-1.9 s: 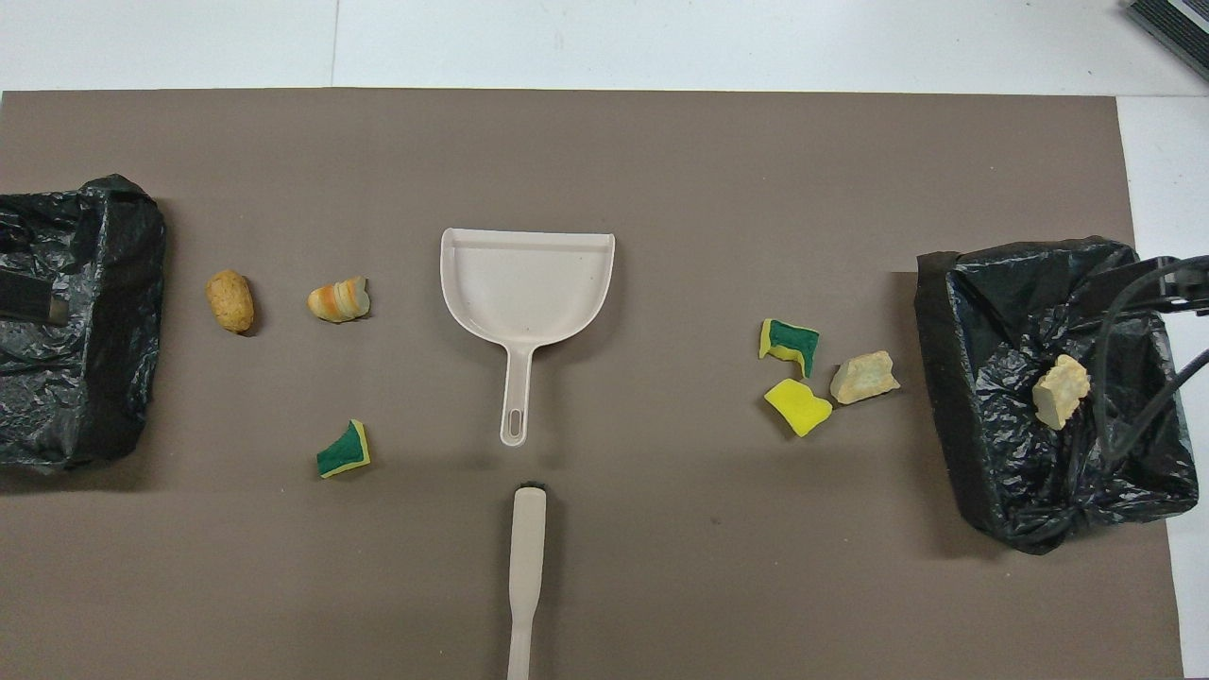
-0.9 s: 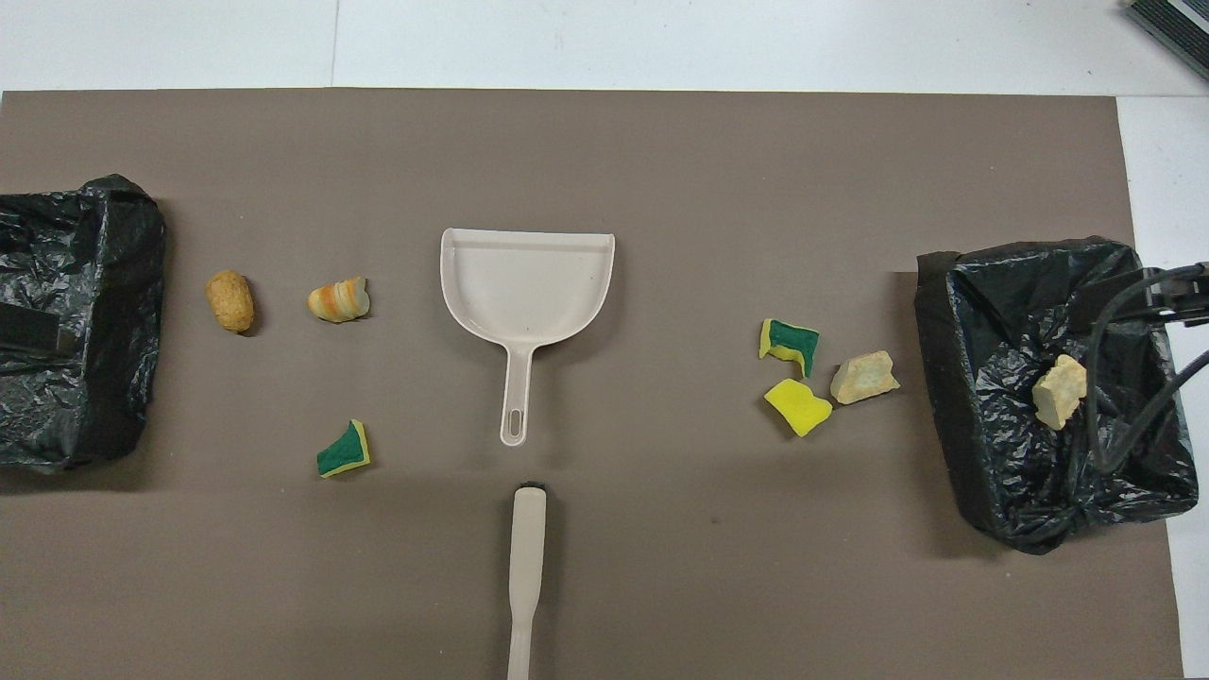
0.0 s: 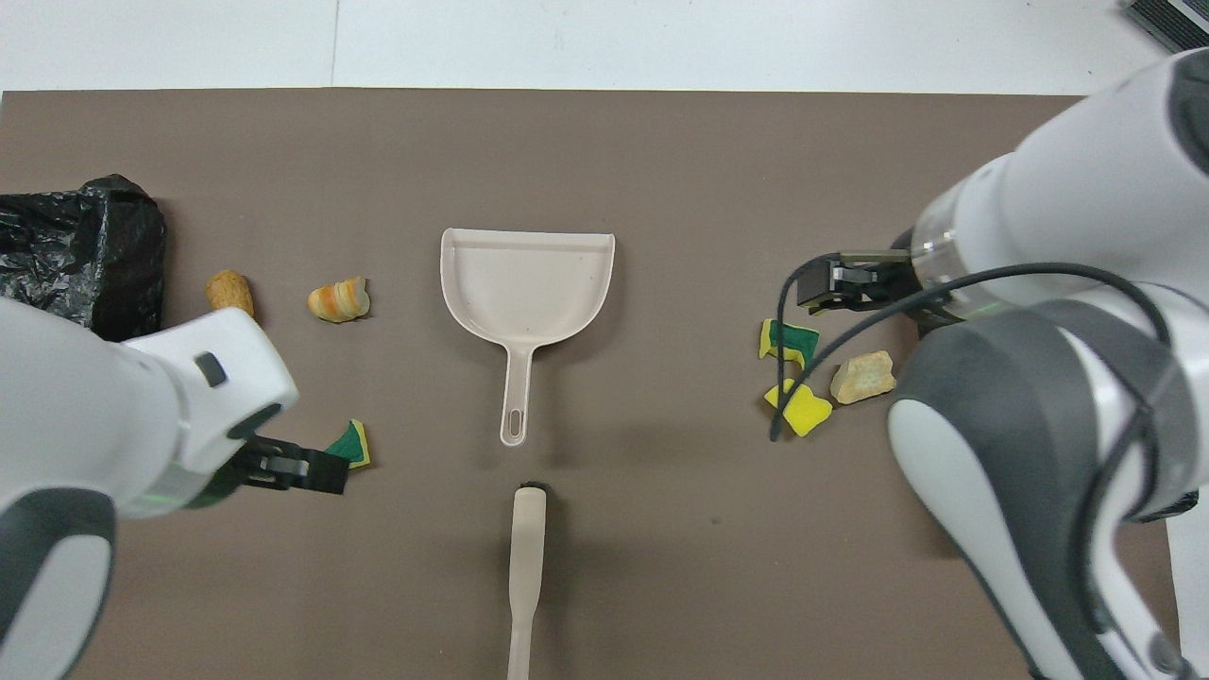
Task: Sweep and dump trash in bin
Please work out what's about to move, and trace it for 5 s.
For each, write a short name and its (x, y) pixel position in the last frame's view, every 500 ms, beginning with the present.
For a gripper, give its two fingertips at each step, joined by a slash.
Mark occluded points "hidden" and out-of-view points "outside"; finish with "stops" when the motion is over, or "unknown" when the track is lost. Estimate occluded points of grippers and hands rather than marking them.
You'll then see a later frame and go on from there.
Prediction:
beige dustpan: (527, 306) (527, 306) (527, 306) (527, 306) (527, 306) (527, 306) (527, 306) (551, 306) (683, 242) (736, 244) (724, 249)
beige hand brush: (525, 589) (525, 589) (525, 589) (525, 589) (525, 589) (525, 589) (522, 586) (434, 577) (253, 402) (152, 300) (173, 329)
robot's left gripper: (322, 471)/(220, 455) (484, 598)/(397, 578) (535, 628)/(458, 617) (546, 637)/(471, 629) (546, 649)/(476, 644) (531, 643)/(491, 640) (498, 626)/(478, 621) (382, 598)/(361, 593) (249, 450)/(227, 445) (138, 341)/(117, 334) (158, 359)/(138, 352)
robot's right gripper: (906, 308)/(810, 303) (746, 281)/(664, 265) (629, 303)/(554, 290) (552, 358)/(476, 353) (541, 379)/(468, 378) (533, 398)/(479, 396) (524, 405)/(500, 403) (575, 381)/(551, 378) (680, 332)/(654, 328) (769, 339)/(741, 341) (774, 344)/(746, 345)

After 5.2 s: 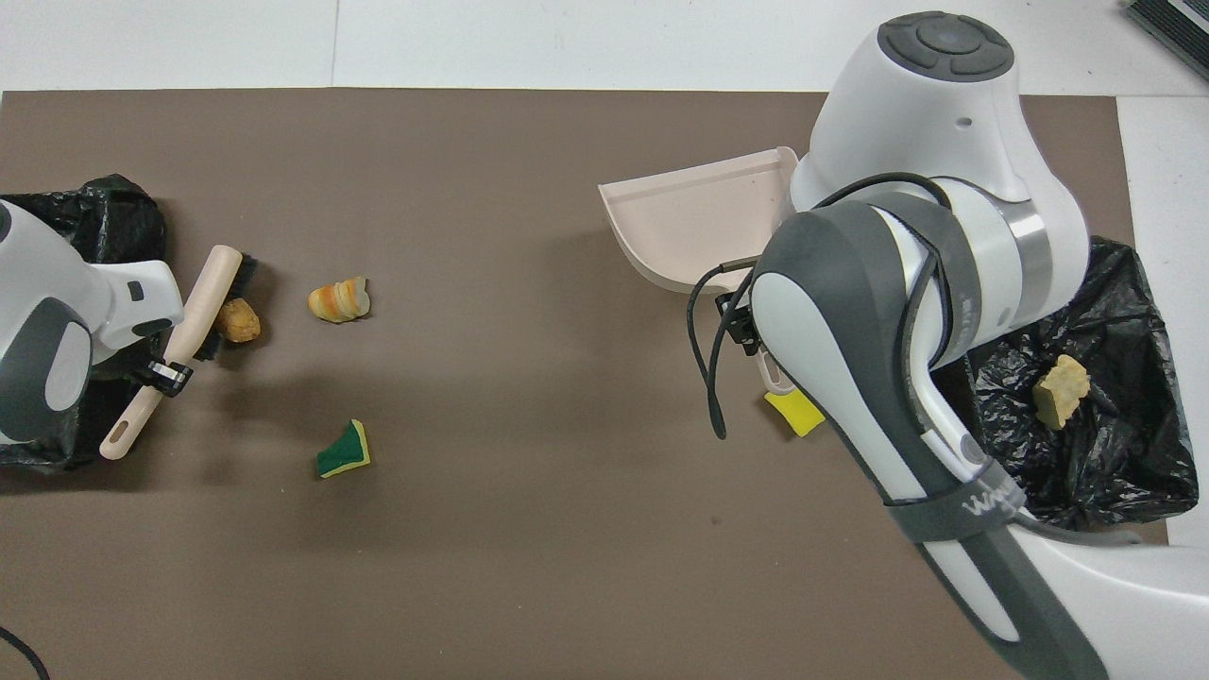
beige dustpan: (718, 251) (671, 256) (644, 317) (644, 406) (646, 440) (641, 444) (616, 432) (603, 420) (597, 416) stops
beige hand brush: (183, 344) (259, 375) (248, 400) (244, 365) (278, 369) (322, 375) (408, 419) (442, 466) (338, 511) (313, 508) (409, 499)
brown nugget: (238, 317) (303, 352) (314, 357) (315, 357) (330, 360) (363, 371) (427, 402) hidden (512, 426) stops
orange-striped croissant piece: (340, 298) (340, 298) (340, 298) (341, 299) (355, 300) (389, 302) (447, 307) (461, 310) stops
green and yellow sponge wedge: (344, 450) (344, 450) (344, 450) (344, 450) (344, 450) (344, 450) hidden (344, 450) hidden (365, 439) (436, 416)
robot's left gripper: (165, 383)/(146, 376) (248, 415)/(227, 409) (251, 441)/(227, 439) (241, 406)/(219, 403) (264, 406)/(243, 402) (364, 429)/(344, 425) (474, 483)/(453, 483) (472, 501)/(450, 504) (338, 543)/(315, 548) (309, 540)/(287, 548) (447, 529)/(427, 534)
robot's right gripper: (775, 339)/(748, 345) (775, 326)/(757, 345) (757, 364)/(745, 387) (763, 412)/(759, 438) (746, 428)/(744, 453) (730, 413)/(730, 439) (717, 413)/(717, 439) (709, 404)/(710, 428) (704, 401)/(705, 426) stops

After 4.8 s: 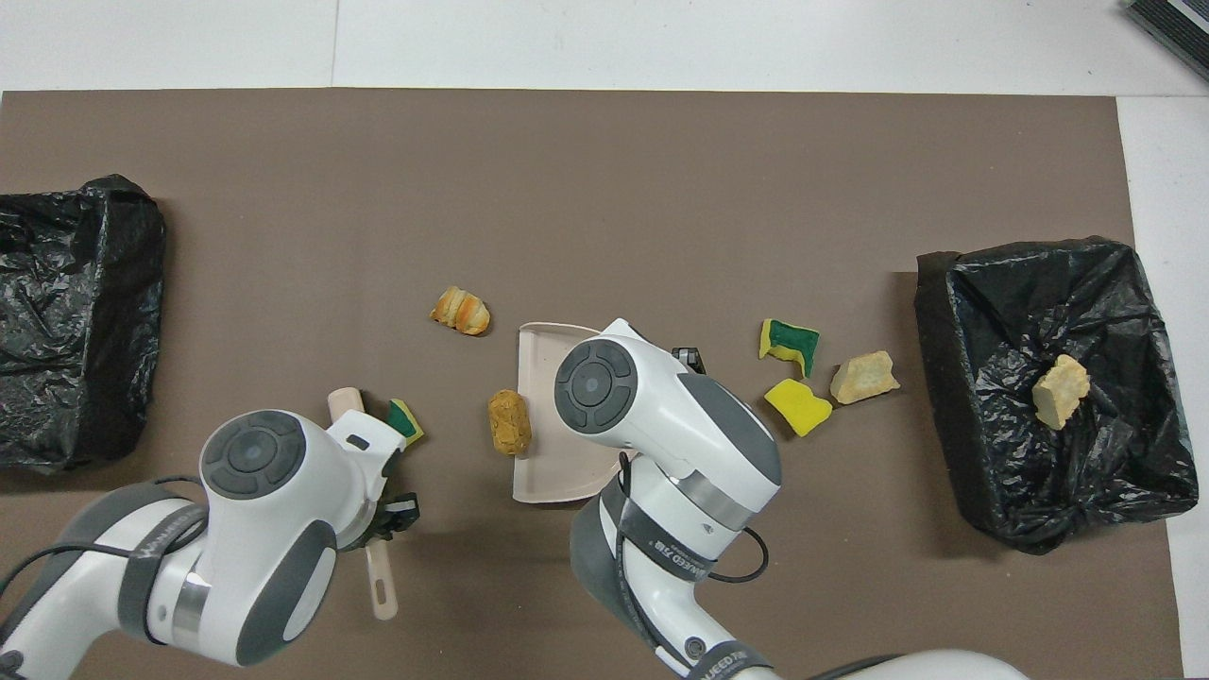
beige dustpan: (593, 412) (591, 411) (581, 407) (580, 406) (592, 401) (597, 403) (597, 406) (596, 405) (593, 402) (593, 400) (636, 382)
beige hand brush: (363, 499) (466, 500) (506, 515) (506, 497) (398, 363) (381, 348) (409, 390) (462, 442) (460, 460) (457, 482) (492, 553)
brown nugget: (508, 421) (518, 419) (571, 447) (584, 451) (596, 445) (601, 447) (601, 450) (601, 449) (599, 445) (601, 441) (651, 426)
orange-striped croissant piece: (461, 310) (461, 310) (461, 310) (461, 310) (461, 310) (467, 314) (497, 339) (548, 381) (557, 387) (565, 390) (615, 373)
green and yellow sponge wedge: (399, 423) (483, 409) (528, 428) (540, 420) (551, 411) (555, 413) (556, 416) (558, 420) (563, 423) (569, 424) (613, 409)
robot's left gripper: (391, 529)/(371, 534) (488, 531)/(469, 535) (539, 554)/(519, 557) (465, 473)/(445, 475) (371, 387)/(352, 381) (360, 389)/(344, 380) (421, 455)/(406, 443) (484, 488)/(466, 479) (466, 504)/(445, 500) (458, 566)/(435, 567) (527, 631)/(506, 632)
robot's right gripper: (701, 399)/(701, 424) (697, 397)/(697, 421) (686, 392)/(686, 417) (689, 392)/(689, 416) (703, 393)/(702, 417) (705, 398)/(703, 422) (705, 400)/(703, 424) (698, 394)/(697, 418) (698, 393)/(696, 417) (719, 380)/(718, 404) (804, 364)/(804, 390)

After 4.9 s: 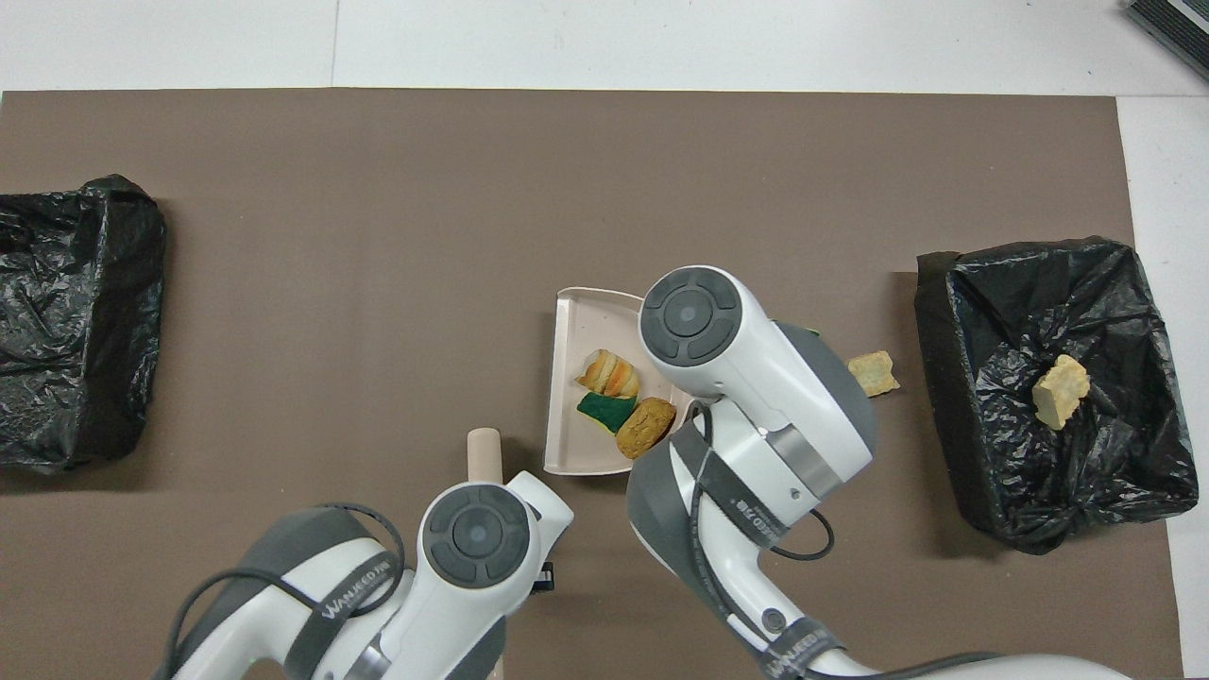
beige dustpan: (629, 383) (685, 371) (870, 332) (975, 328) (1061, 368) (1118, 398) (1126, 408) (1133, 414) (1138, 402) (1095, 378) (965, 324)
beige hand brush: (487, 548) (529, 588) (546, 607) (548, 605) (552, 598) stops
brown nugget: (644, 427) (700, 418) (886, 380) (993, 379) (1048, 411) (1059, 435) (1012, 437) (1003, 432) (1008, 435) (1009, 436) hidden
orange-striped croissant piece: (608, 374) (663, 362) (837, 324) (939, 319) (1015, 353) (1054, 373) (1036, 367) (1031, 368) (1035, 368) (1037, 368) hidden
green and yellow sponge wedge: (606, 410) (659, 399) (839, 363) (941, 362) (1003, 389) (1031, 403) (1010, 396) (1007, 399) (1010, 399) (1011, 399) hidden
robot's left gripper: (521, 622)/(500, 623) (562, 664)/(541, 666) (561, 660)/(541, 663) (557, 657)/(537, 657) (571, 622)/(529, 620) (538, 505)/(462, 499) (420, 423)/(336, 417) (323, 375)/(230, 367) (246, 354)/(146, 342) (146, 340)/(37, 324) (125, 340)/(11, 320)
robot's right gripper: (793, 366)/(792, 392) (883, 341)/(883, 368) (1065, 303)/(1069, 331) outside outside outside outside outside outside outside (1094, 351)/(1082, 380)

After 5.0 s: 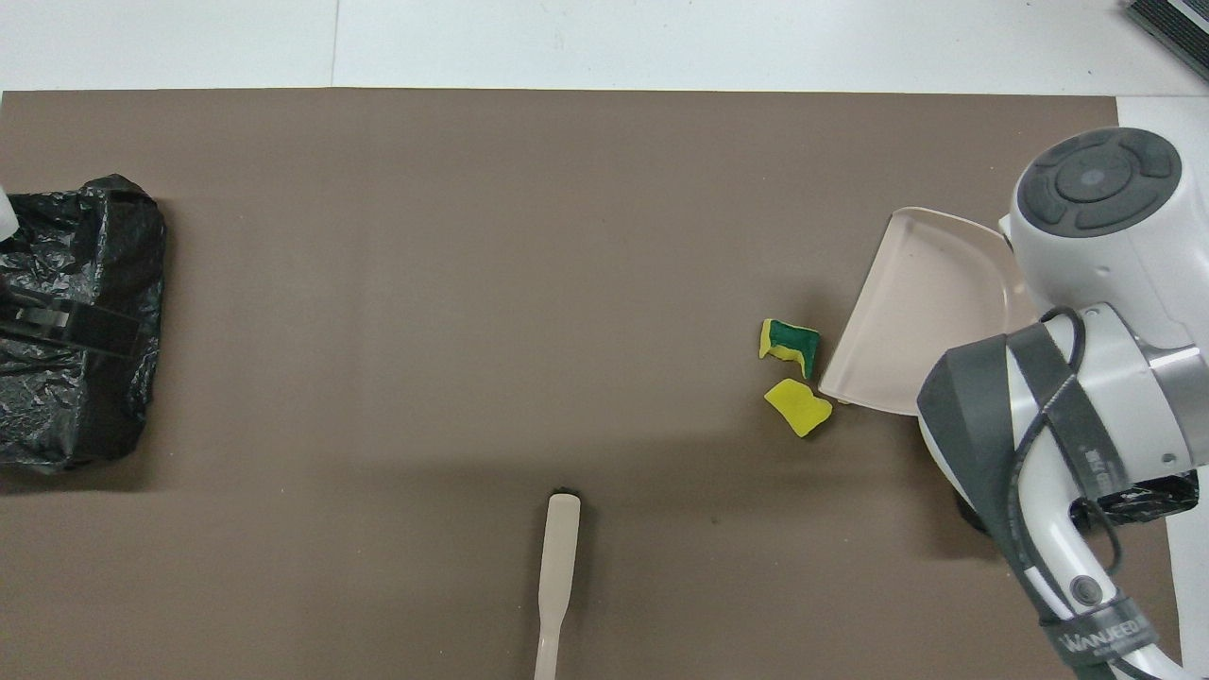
beige dustpan: (960, 321) (862, 258) (766, 217) (670, 238) (592, 283) (564, 293) (553, 297) stops
robot's left gripper: (125, 339)/(11, 320) (119, 337)/(4, 318) (125, 338)/(11, 318) (135, 329)/(23, 309) (154, 326)/(50, 302) (188, 309)/(89, 282) (301, 292)/(212, 263) (463, 298)/(382, 287) (555, 361)/(482, 357) (573, 362)/(504, 363) (576, 342)/(508, 343)
robot's right gripper: (1090, 351)/(1077, 380) (937, 361)/(911, 375) (778, 343)/(750, 341) (649, 358)/(623, 355) (581, 382)/(557, 380) (561, 390)/(528, 389) (614, 353)/(540, 353) (753, 320)/(671, 319) (829, 359)/(746, 356) (909, 345)/(824, 350) (874, 400)/(795, 405)

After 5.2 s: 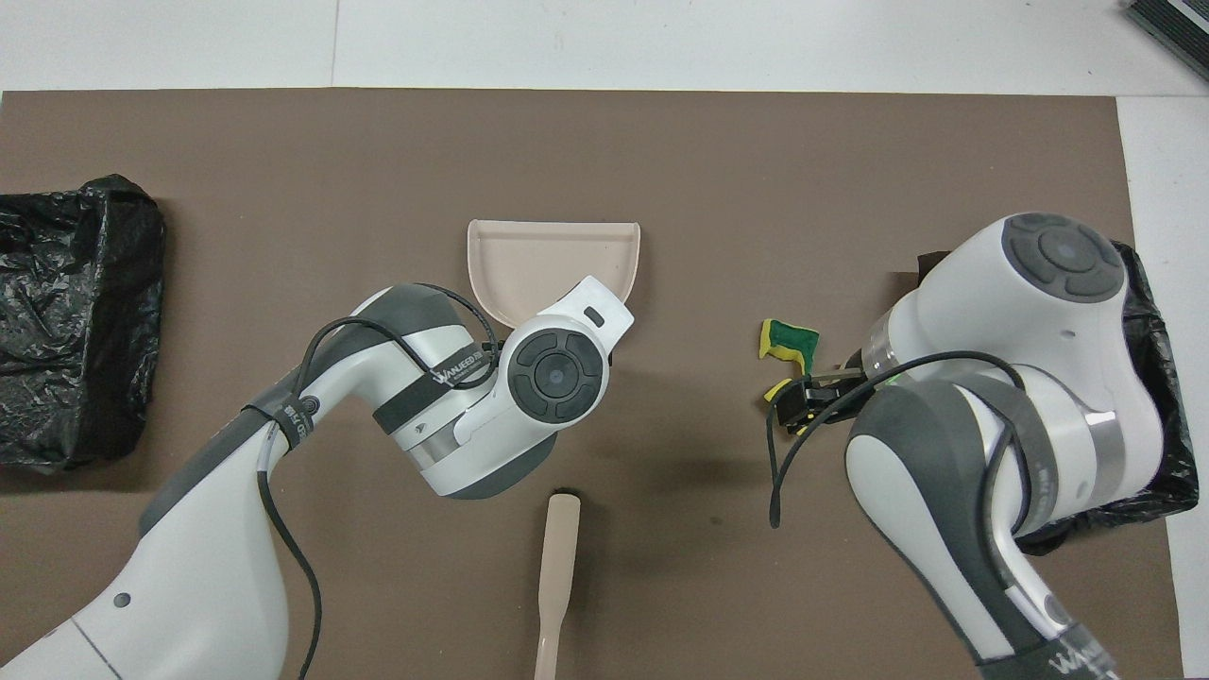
beige dustpan: (553, 297) (552, 297) (514, 289) (491, 309) (465, 317) (433, 330) (419, 350) (449, 357) (471, 354) (486, 355) (504, 372)
beige hand brush: (555, 593) (555, 593) (555, 593) (555, 593) (555, 593) (555, 593) (555, 593) (555, 593) (555, 595) (566, 580) (598, 532)
robot's left gripper: (577, 347)/(509, 348) (554, 348)/(529, 346) (490, 348)/(470, 334) (430, 346)/(419, 324) (398, 333)/(394, 308) (357, 338)/(356, 314) (326, 358)/(326, 334) (369, 366)/(370, 343) (394, 365)/(393, 341) (403, 370)/(399, 347) (426, 392)/(423, 368)
robot's right gripper: (868, 420)/(791, 425) (853, 430)/(776, 437) (840, 428)/(761, 435) (763, 458)/(682, 461) (744, 483)/(663, 481) (639, 566)/(559, 554) (572, 639)/(501, 619) (581, 647)/(521, 630) (564, 660)/(518, 649) (551, 656)/(532, 651) (590, 594)/(570, 589)

